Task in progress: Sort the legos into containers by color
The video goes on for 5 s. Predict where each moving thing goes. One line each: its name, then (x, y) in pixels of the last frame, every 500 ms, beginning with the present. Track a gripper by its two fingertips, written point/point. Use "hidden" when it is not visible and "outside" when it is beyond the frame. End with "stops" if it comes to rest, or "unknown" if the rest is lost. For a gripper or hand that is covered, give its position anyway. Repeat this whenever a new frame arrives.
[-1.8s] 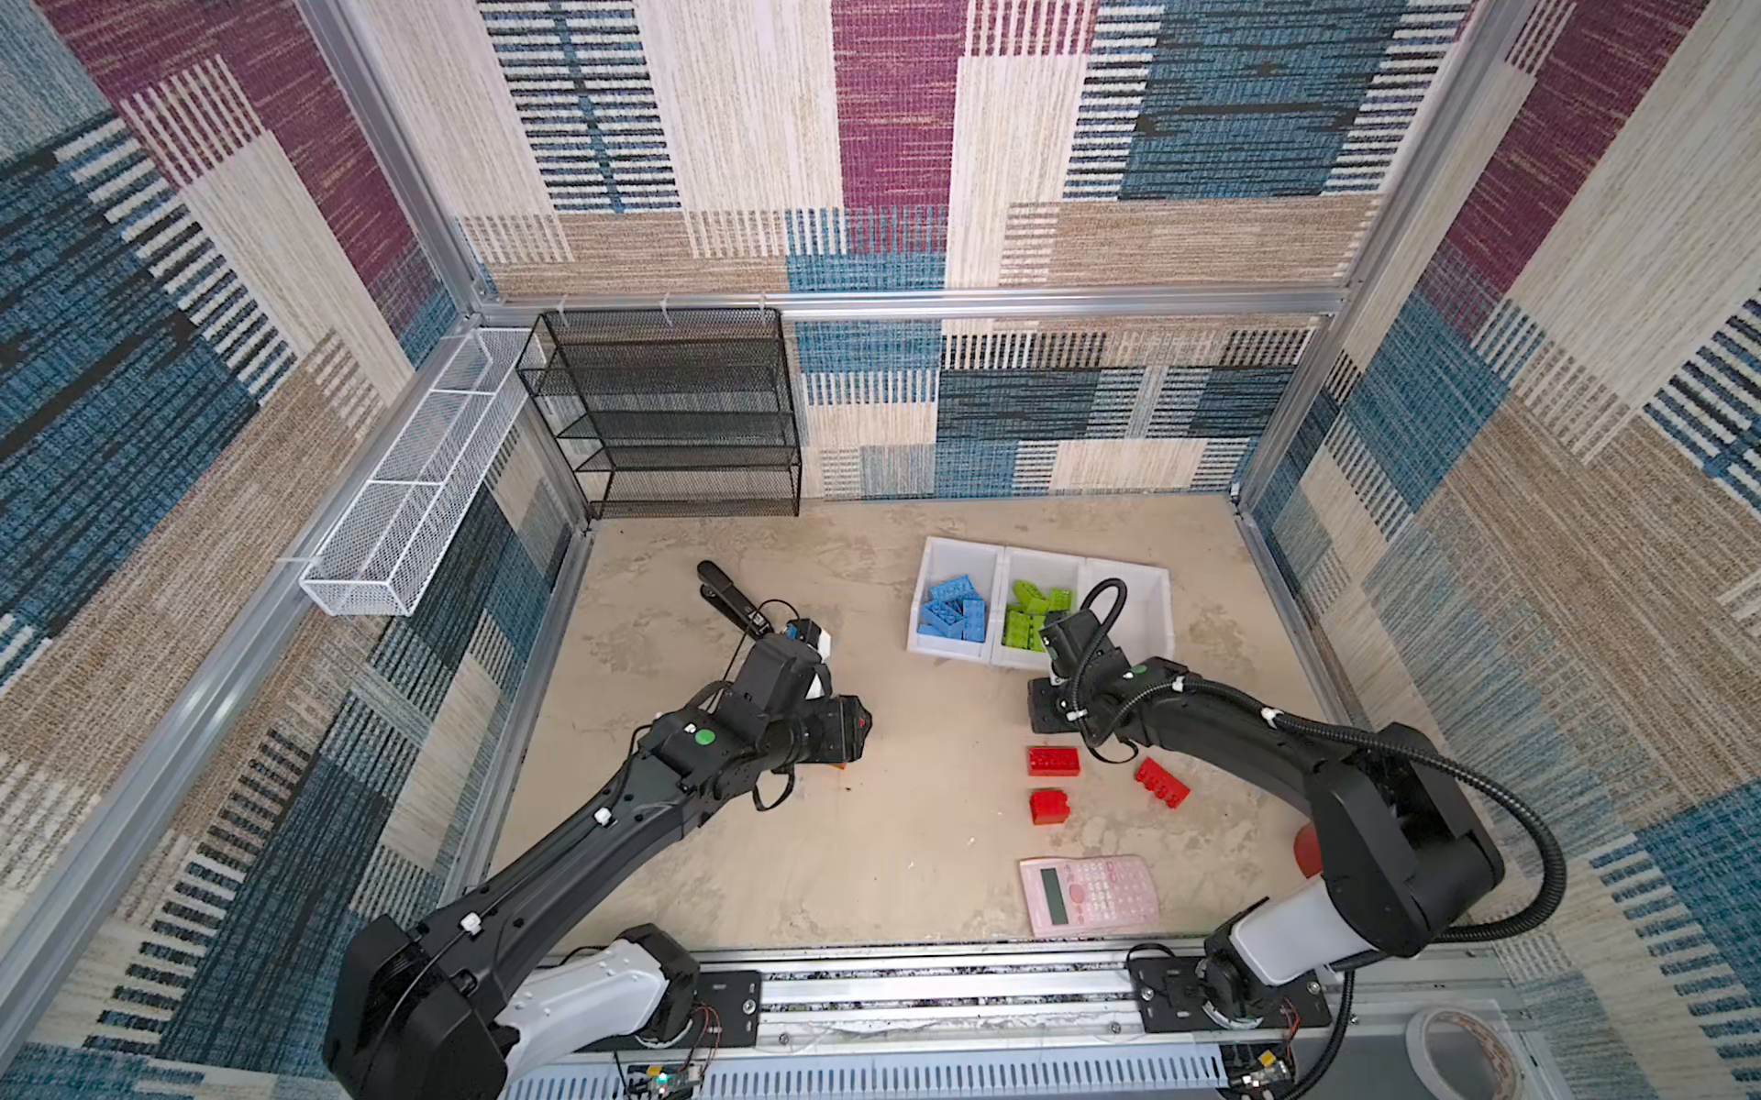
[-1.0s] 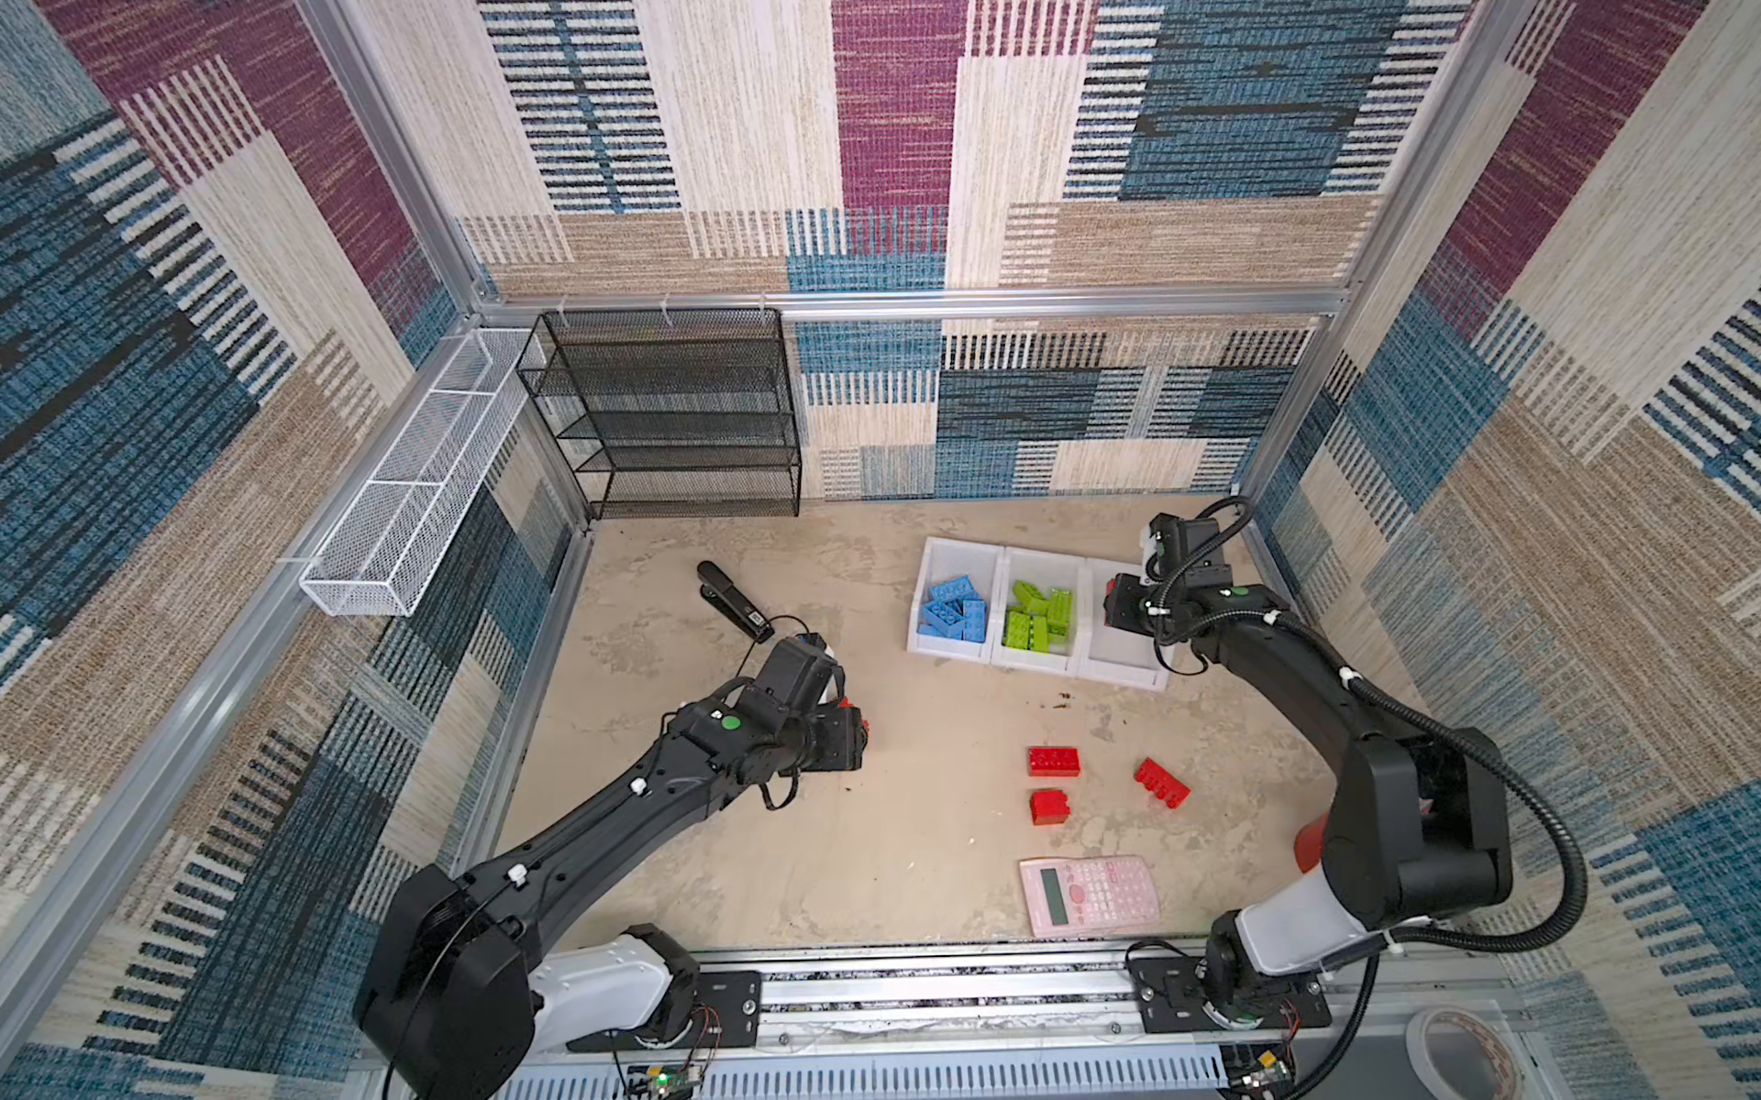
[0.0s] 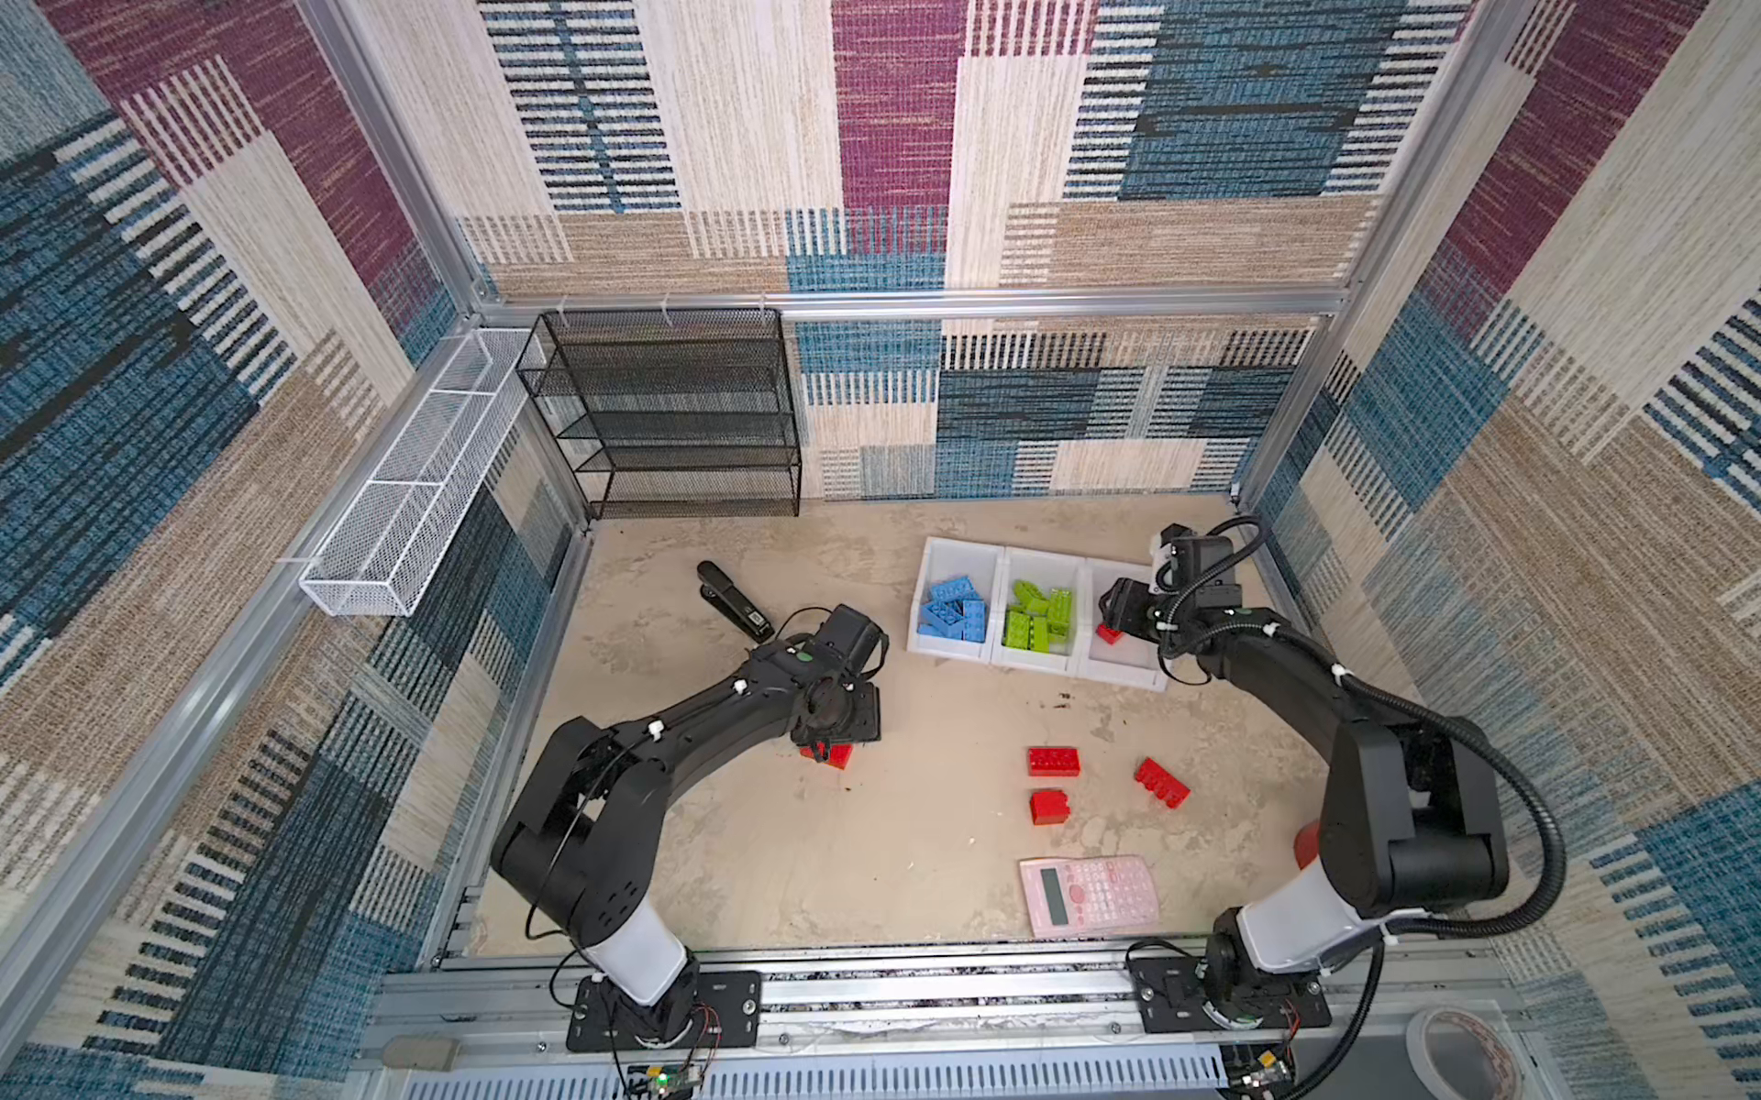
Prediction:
red lego brick: hidden hidden hidden hidden (1024, 624) (1063, 623) (1105, 626) (1116, 641) stops
left gripper: (875, 698)/(870, 740) (880, 704)/(849, 735) (884, 701)/(846, 728) (906, 676)/(879, 707) (980, 626)/(971, 665) (1063, 601)/(1055, 640) (1107, 595)/(1098, 634) (1110, 593)/(1100, 632) (1029, 628)/(1018, 669) (926, 711)/(915, 756) (886, 746)/(873, 795)
right gripper: (1109, 586)/(1106, 621) (1086, 599)/(1101, 640) (1082, 598)/(1101, 641) (1080, 594)/(1102, 641) (1079, 588)/(1108, 644) (1095, 586)/(1117, 649) (1112, 587)/(1123, 653) (1111, 593)/(1124, 654) (1085, 644)/(1102, 691) (1035, 725)/(1045, 768) (1017, 749)/(1021, 795)

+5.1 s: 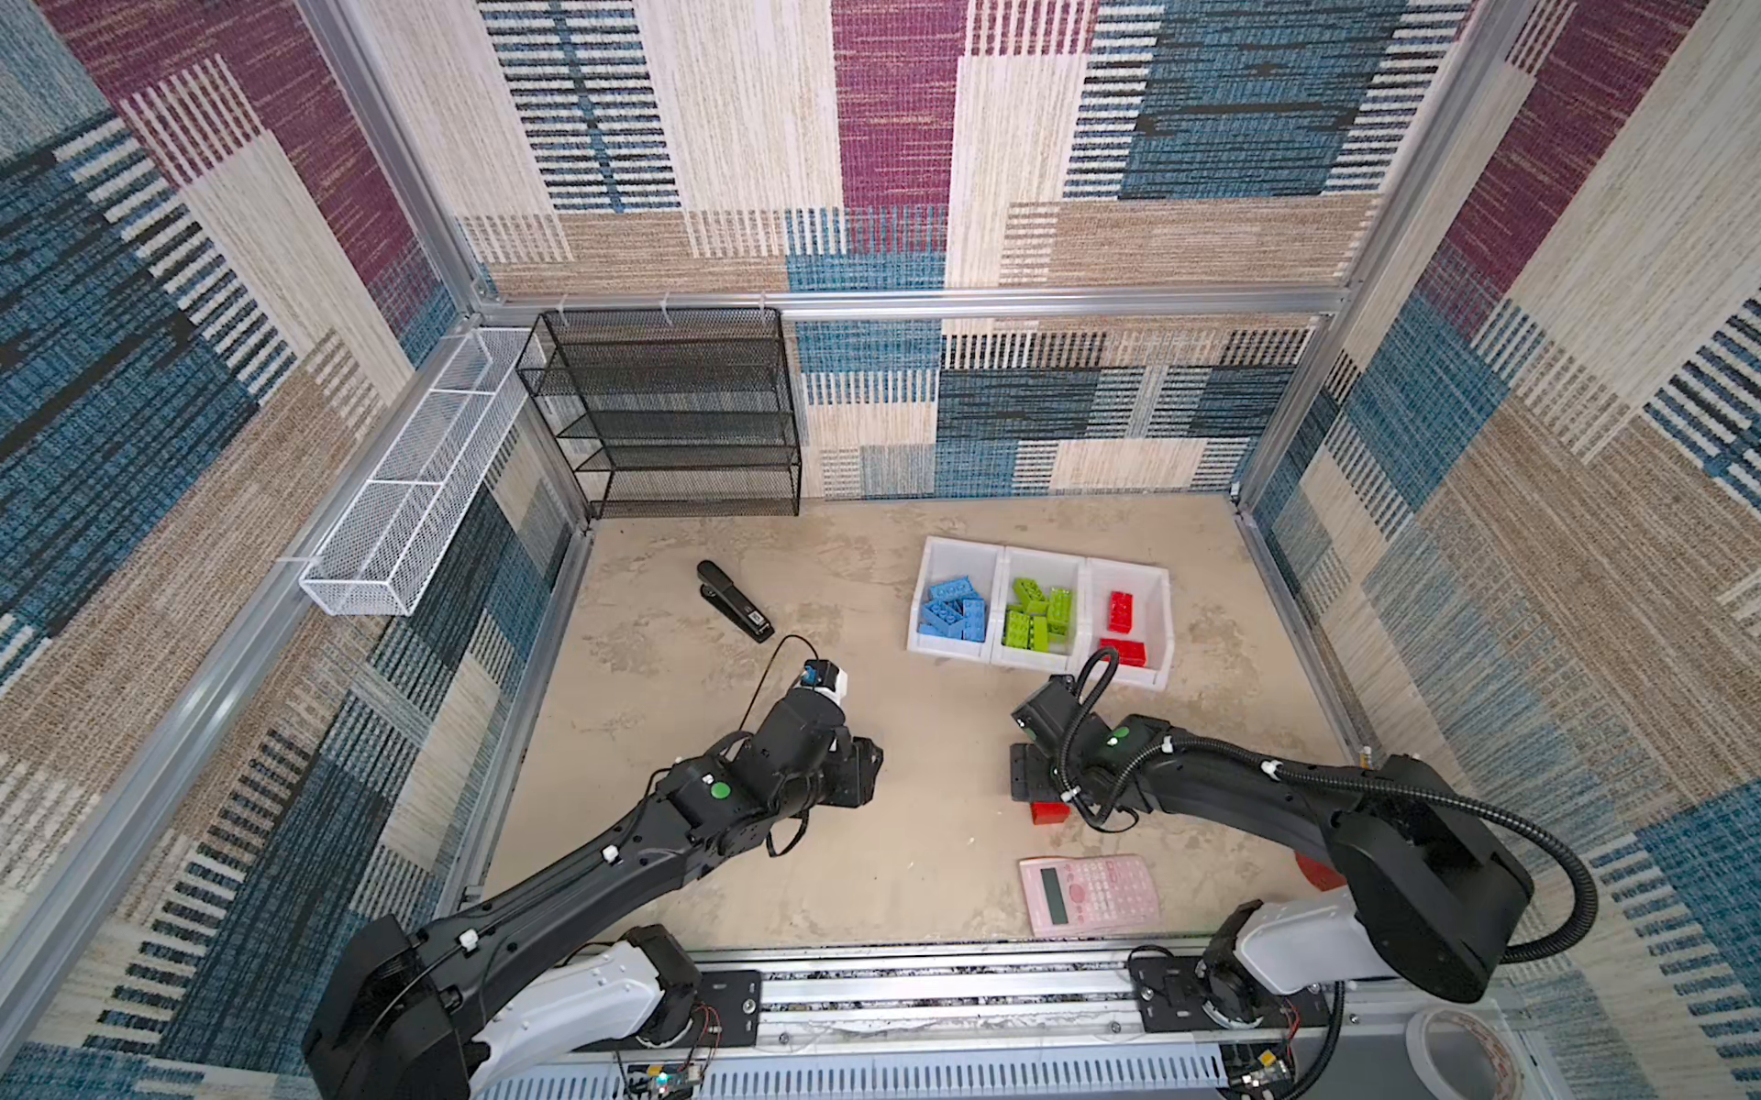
red lego brick: hidden hidden hidden hidden hidden hidden hidden hidden (839, 756) (929, 698) (1034, 650)
left gripper: (880, 751)/(867, 800) (878, 757)/(865, 806) (872, 763)/(860, 812) (862, 764)/(852, 816) (854, 756)/(849, 807) (861, 740)/(856, 784) (872, 745)/(823, 786) (875, 742)/(836, 775) (872, 748)/(836, 778) (955, 678)/(929, 705) (1054, 623)/(1034, 653)
right gripper: (1015, 751)/(1018, 797) (1019, 745)/(1022, 789) (1052, 691)/(1051, 733) (1090, 618)/(1086, 658) (1102, 580)/(1098, 618) (1093, 590)/(1100, 628) (1073, 611)/(1092, 652) (1065, 616)/(1084, 657) (1065, 613)/(1084, 654) (1060, 587)/(1084, 638) (1069, 590)/(1098, 647)

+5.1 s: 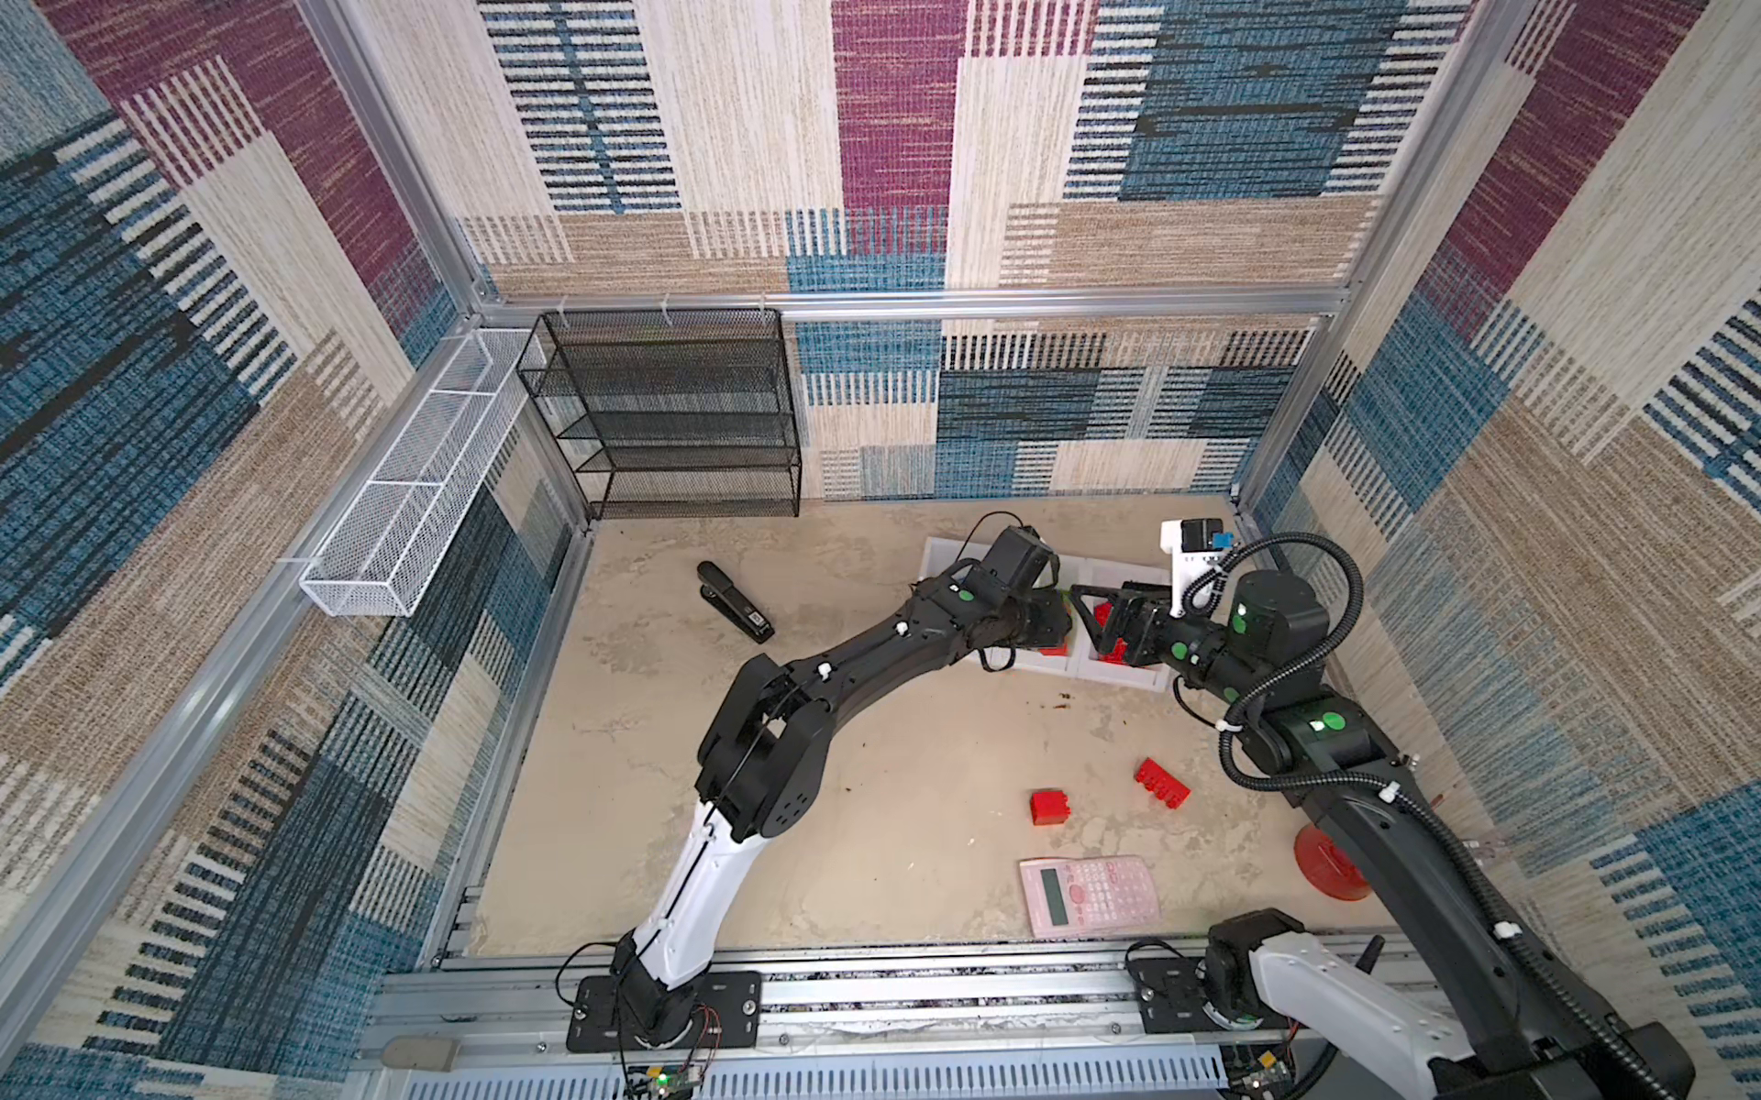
red lego brick: (1048, 643) hidden hidden (1112, 638) (1112, 638) (1112, 638) (1112, 638) (1112, 638) (1112, 638) hidden (1112, 638)
small red lego brick: (1048, 806) (1048, 806) (1048, 806) (1048, 806) (1048, 806) hidden hidden hidden (1034, 741) (1088, 650) (1117, 597)
left gripper: (1068, 616)/(1048, 646) (1123, 594)/(1106, 630) (1067, 625)/(1054, 665) (1007, 658)/(998, 703) (945, 711)/(934, 757) (895, 758)/(883, 805) (880, 771)/(867, 820) (877, 776)/(866, 825) (872, 776)/(861, 826) (892, 764)/(884, 813) (919, 759)/(911, 806)
right gripper: (1070, 591)/(1101, 649) (1092, 583)/(1112, 646) (1075, 625)/(1096, 682) (1057, 669)/(1078, 719) (1036, 732)/(1054, 780) (1025, 792)/(1030, 841) (1017, 789)/(1022, 838) (1024, 778)/(1029, 827) (1032, 726)/(1034, 773) (1089, 634)/(1085, 677) (1123, 580)/(1114, 621)

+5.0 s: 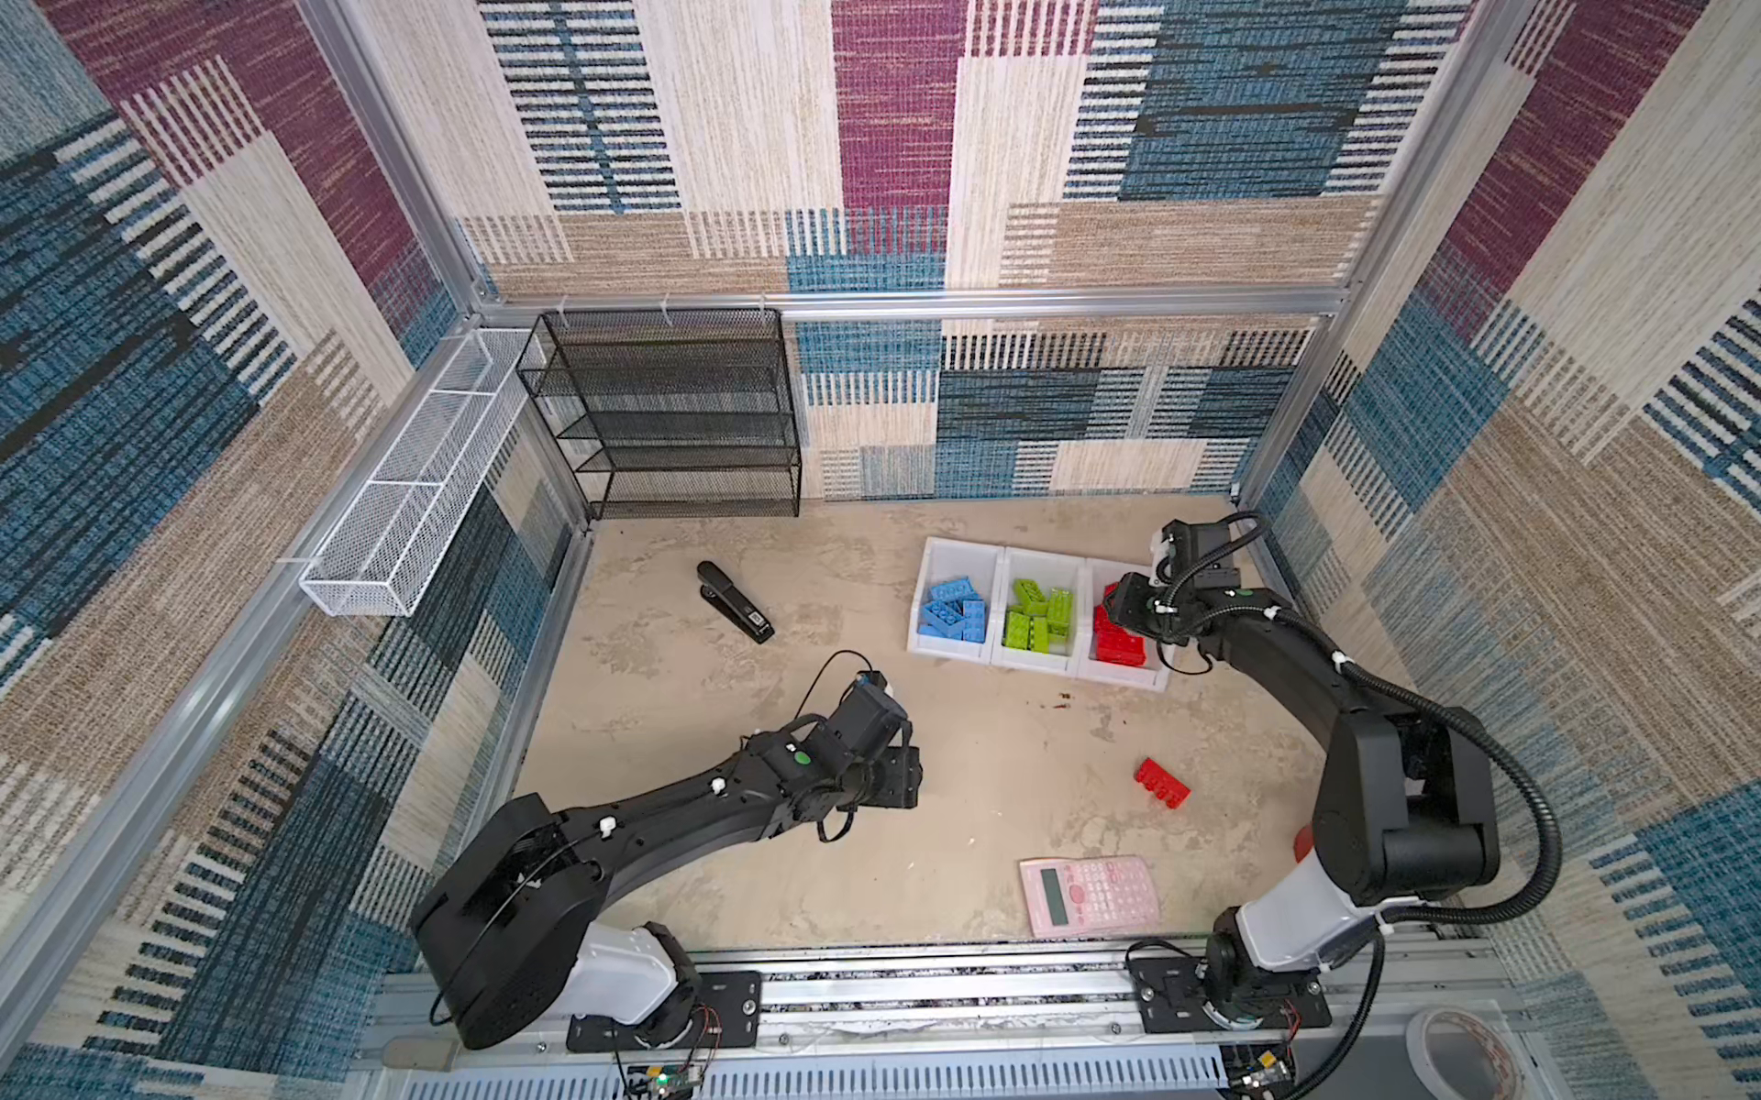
red lego brick: (1161, 784) (1161, 784) (1161, 784) (1160, 785) (1148, 792) (1134, 786) (1117, 731) (1123, 640) (1122, 609) stops
left gripper: (919, 759)/(911, 806) (919, 759)/(911, 806) (907, 778)/(896, 825) (897, 795)/(883, 842) (894, 800)/(880, 847) (894, 793)/(880, 841) (891, 759)/(877, 811) (886, 707)/(876, 757) (877, 668)/(875, 714) (827, 674)/(776, 708) (758, 696)/(634, 712)
right gripper: (1123, 580)/(1114, 621) (1114, 572)/(1106, 611) (1132, 652)/(1119, 690) (1143, 723)/(1127, 761) (1116, 738)/(1102, 777) (1124, 742)/(1110, 781) (1113, 691)/(1099, 729) (1122, 600)/(1109, 639) (1121, 565)/(1110, 603) (1123, 603)/(1114, 645) (1131, 667)/(1125, 716)

